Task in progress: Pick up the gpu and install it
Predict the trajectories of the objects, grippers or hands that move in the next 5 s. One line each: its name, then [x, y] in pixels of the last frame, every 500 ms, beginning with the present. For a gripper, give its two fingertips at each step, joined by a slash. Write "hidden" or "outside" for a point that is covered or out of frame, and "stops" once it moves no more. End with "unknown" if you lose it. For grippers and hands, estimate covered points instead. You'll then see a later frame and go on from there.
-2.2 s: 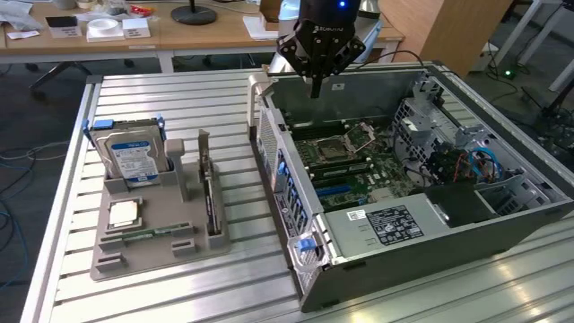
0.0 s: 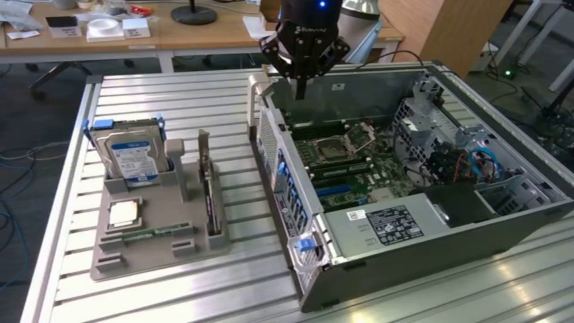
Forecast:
gripper: [298, 96]/[297, 97] [294, 97]/[294, 97] [290, 97]/[290, 97] [286, 98]/[286, 98] [282, 98]/[281, 98] [277, 98]/[276, 98] [272, 99]/[272, 99] [267, 99]/[267, 99] [262, 99]/[262, 99] [257, 100]/[256, 100] [251, 100]/[251, 100]

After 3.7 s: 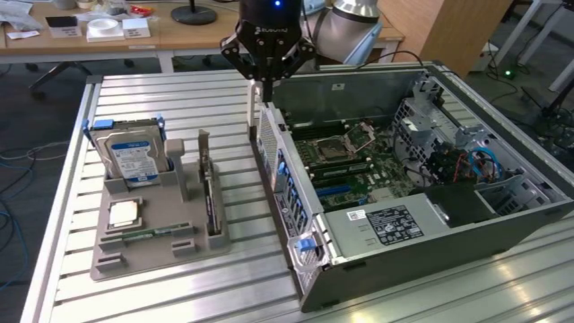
gripper: [265, 99]/[265, 99] [260, 100]/[260, 100] [255, 100]/[254, 100] [249, 100]/[248, 100] [243, 101]/[243, 101] [239, 101]/[238, 101] [234, 102]/[233, 102] [231, 102]/[230, 102] [227, 102]/[227, 102] [224, 102]/[224, 102] [222, 103]/[222, 103]

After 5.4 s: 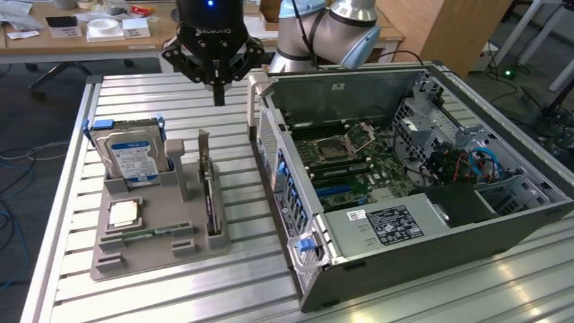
gripper: [219, 103]/[218, 103] [213, 104]/[213, 104] [207, 105]/[206, 105] [198, 107]/[197, 107] [194, 107]/[193, 107] [193, 107]/[193, 107] [194, 110]/[193, 110] [194, 114]/[194, 114] [195, 119]/[195, 119] [196, 124]/[195, 124] [197, 128]/[196, 129]

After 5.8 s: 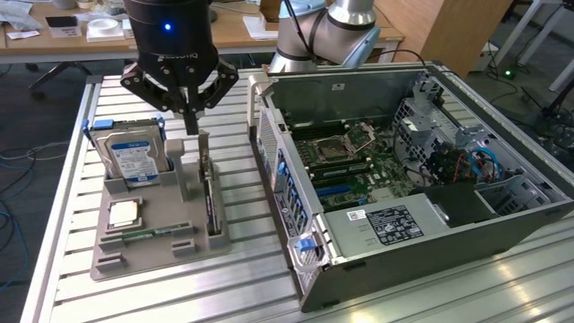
gripper: [193, 132]/[192, 132] [192, 133]/[192, 133] [193, 134]/[192, 134] [191, 134]/[191, 134] [191, 134]/[191, 134] [191, 134]/[191, 134] [191, 134]/[191, 134] [199, 133]/[182, 134] [203, 133]/[179, 134] [204, 136]/[179, 138] [204, 141]/[180, 143]

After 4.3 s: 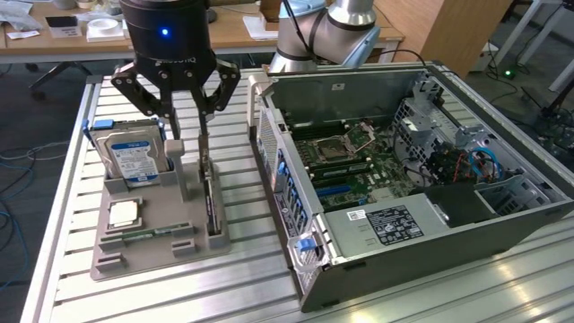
gripper: [203, 134]/[179, 136] [204, 139]/[180, 141] [205, 143]/[181, 145] [205, 148]/[182, 150] [205, 151]/[182, 153] [206, 153]/[183, 154] [206, 155]/[183, 157] [206, 158]/[184, 160] stops

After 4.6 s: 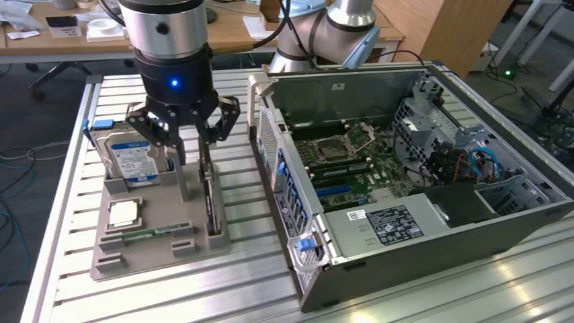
gripper: [206, 159]/[184, 161] [207, 161]/[184, 163] [207, 163]/[185, 165] [207, 165]/[185, 167] [208, 167]/[186, 169] [208, 167]/[186, 169] [209, 169]/[188, 171] [210, 171]/[189, 173] [211, 173]/[190, 175] stops

